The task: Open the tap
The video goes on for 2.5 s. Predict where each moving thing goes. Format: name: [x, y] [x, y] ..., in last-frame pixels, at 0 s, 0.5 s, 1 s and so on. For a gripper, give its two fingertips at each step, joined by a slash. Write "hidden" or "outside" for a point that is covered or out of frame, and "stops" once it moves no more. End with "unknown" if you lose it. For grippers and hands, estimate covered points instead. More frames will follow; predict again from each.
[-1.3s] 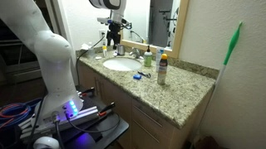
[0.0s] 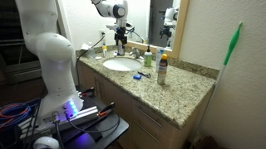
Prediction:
gripper: [123, 48]/[117, 45] [129, 48]/[124, 45] [132, 48]/[127, 45] [135, 49]/[130, 46] [136, 53]/[132, 50] [136, 46]/[133, 45]

